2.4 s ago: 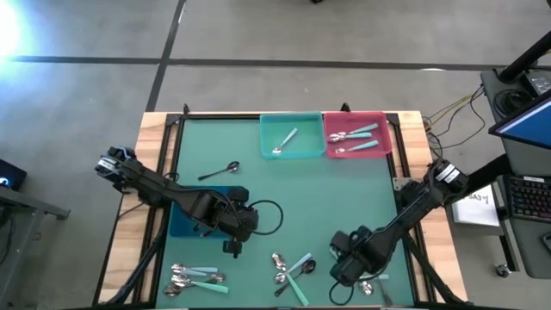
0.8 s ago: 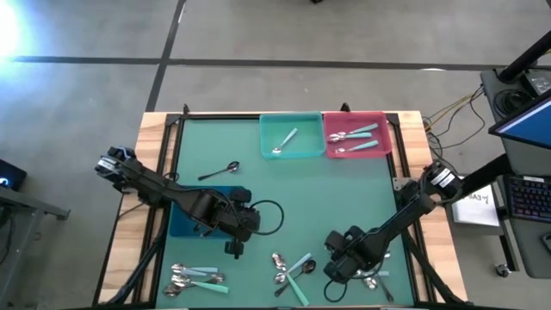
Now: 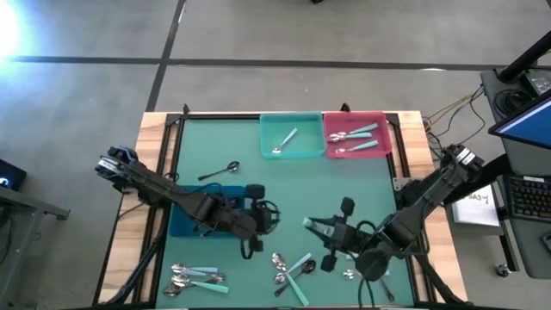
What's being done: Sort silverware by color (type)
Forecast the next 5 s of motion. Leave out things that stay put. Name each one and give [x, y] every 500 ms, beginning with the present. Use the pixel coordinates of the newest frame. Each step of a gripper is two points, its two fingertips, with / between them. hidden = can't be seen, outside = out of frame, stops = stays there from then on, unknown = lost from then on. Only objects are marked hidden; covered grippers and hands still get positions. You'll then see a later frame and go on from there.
large spoon with green handle: [328, 236] [314, 232] [302, 226] [300, 224] [298, 222] [298, 217] [298, 196] [297, 175] [302, 155] [326, 138] [346, 133]
robot's left gripper: [280, 213]/[280, 218] [291, 212]/[291, 218] [293, 214]/[293, 220] [294, 213]/[294, 219] [295, 215]/[295, 218] [295, 217]/[295, 218] [299, 202]/[299, 202] [304, 176]/[304, 177] [310, 149]/[310, 150] [337, 136]/[337, 136] [353, 128]/[353, 128]
robot's right gripper: [306, 224]/[308, 219] [295, 221]/[297, 217] [285, 217]/[286, 213] [279, 218]/[281, 213] [279, 217]/[281, 212] [280, 217]/[286, 203] [303, 195]/[313, 179] [336, 169]/[346, 153] [340, 176]/[348, 160] [343, 171]/[350, 156] [346, 164]/[355, 150]

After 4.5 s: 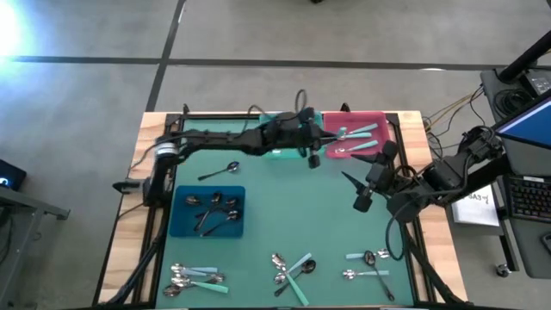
large spoon with green handle: [326, 138] [346, 133] [350, 137] [356, 142] stops
robot's left gripper: [337, 136]/[337, 136] [353, 128]/[353, 128] [345, 121]/[346, 127] [341, 124]/[341, 130] [310, 152]/[309, 157] [278, 169]/[278, 176] [266, 183]/[266, 190] [269, 186]/[268, 193] stops
robot's right gripper: [343, 171]/[350, 156] [346, 164]/[355, 150] [348, 164]/[356, 150] [346, 171]/[354, 158] [346, 197]/[354, 186] [353, 241]/[360, 230] [362, 268]/[371, 258] [369, 279]/[378, 271] [369, 272]/[378, 264] [369, 264]/[377, 257] [369, 261]/[369, 261]

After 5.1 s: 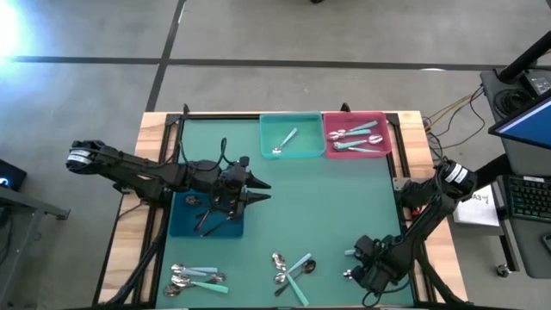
black metal spoon: [372, 270] [349, 250] [319, 227] [298, 218] [290, 220] [288, 222] [281, 224] [219, 207] stops
robot's left gripper: [271, 188]/[271, 196] [273, 204]/[272, 211] [288, 215]/[288, 223] [293, 211]/[293, 219] [293, 212]/[293, 220] [292, 224]/[292, 224] [286, 227]/[286, 227] [226, 209]/[226, 209] [205, 207]/[205, 207] [204, 205]/[206, 212] [213, 208]/[216, 217]
robot's right gripper: [368, 261]/[368, 261] [343, 252]/[343, 252] [307, 215]/[307, 215] [284, 211]/[284, 211] [277, 216]/[277, 216] [277, 218]/[278, 218] [289, 231]/[291, 220] [334, 247]/[337, 239] [357, 255]/[362, 248] [364, 258]/[368, 251] [363, 249]/[366, 244]

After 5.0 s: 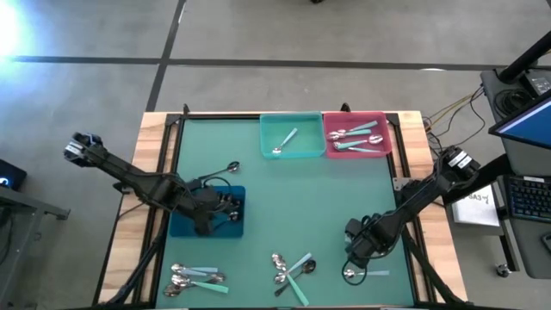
small spoon with light blue handle: [364, 244] [343, 235] [323, 226] [306, 225] [299, 224] [290, 200] [275, 162] [263, 132] [265, 135] stops
robot's left gripper: [213, 208]/[216, 217] [242, 224]/[241, 233] [267, 218]/[266, 229] [285, 218]/[285, 229] [287, 218]/[287, 221] [290, 203]/[291, 205] [288, 154]/[289, 156] [275, 120]/[279, 125] [286, 129]/[290, 137] [298, 155]/[298, 166] [298, 162]/[297, 172]
robot's right gripper: [363, 249]/[366, 244] [363, 245]/[363, 244] [315, 225]/[315, 224] [291, 222]/[291, 221] [285, 224]/[286, 223] [291, 226]/[293, 214] [317, 213]/[322, 202] [346, 236]/[349, 228] [360, 256]/[363, 249] [370, 278]/[372, 271] [370, 273]/[371, 269]

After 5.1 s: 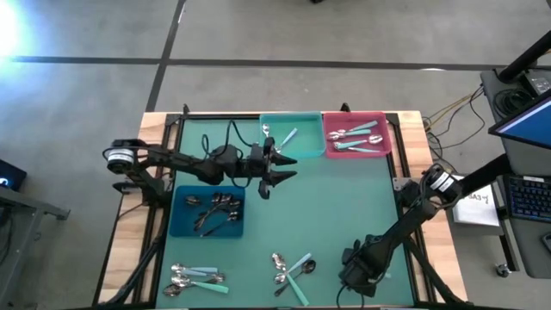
small spoon with light blue handle: [368, 272] hidden hidden [309, 202] [301, 197] [293, 187] [285, 150] [277, 128] [278, 135] [292, 139] [301, 139]
robot's left gripper: [298, 163]/[297, 172] [295, 187]/[291, 196] [294, 195]/[291, 204] [296, 193]/[293, 202] [296, 191]/[294, 198] [296, 188]/[296, 188] [290, 145]/[291, 146] [279, 118]/[279, 118] [279, 118]/[280, 120] [280, 116]/[283, 123] [286, 173]/[284, 181]
robot's right gripper: [370, 271]/[371, 270] [358, 259]/[358, 258] [315, 213]/[316, 212] [298, 196]/[298, 195] [291, 195]/[291, 194] [292, 199]/[294, 194] [302, 199]/[306, 187] [309, 196]/[312, 185] [309, 196]/[312, 185] [314, 220]/[317, 209] [316, 243]/[316, 232]

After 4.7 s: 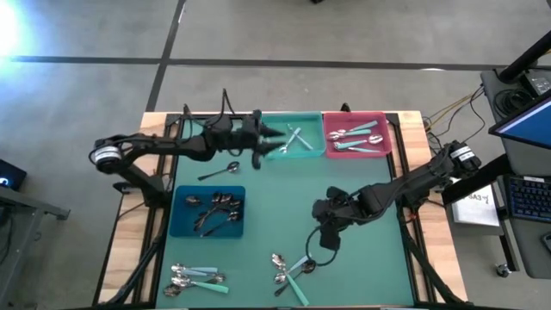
large spoon with green handle: [290, 279] [290, 279] [290, 279] [291, 277] [304, 260] hidden [322, 220] [302, 222] [290, 227] [282, 232] [279, 234]
small spoon with light blue handle: [293, 268] [293, 268] [293, 268] [292, 265] [311, 253] hidden [319, 262] [319, 262] hidden hidden [319, 262]
robot's left gripper: [286, 136]/[286, 143] [283, 204]/[279, 212] [272, 245]/[267, 253] [264, 261]/[258, 270] [261, 266]/[255, 275] [261, 266]/[255, 275] [261, 266]/[255, 275] [270, 249]/[266, 258] [275, 225]/[274, 234] [274, 229]/[273, 239] [273, 234]/[272, 239]
robot's right gripper: [317, 228]/[319, 217] [311, 253]/[309, 242] [301, 269]/[297, 258] [296, 266]/[294, 260] [315, 252]/[315, 250] [345, 231]/[345, 230] [332, 218]/[332, 217] [300, 219]/[300, 218] [292, 225]/[292, 223] [284, 231]/[284, 229] [280, 233]/[280, 231]

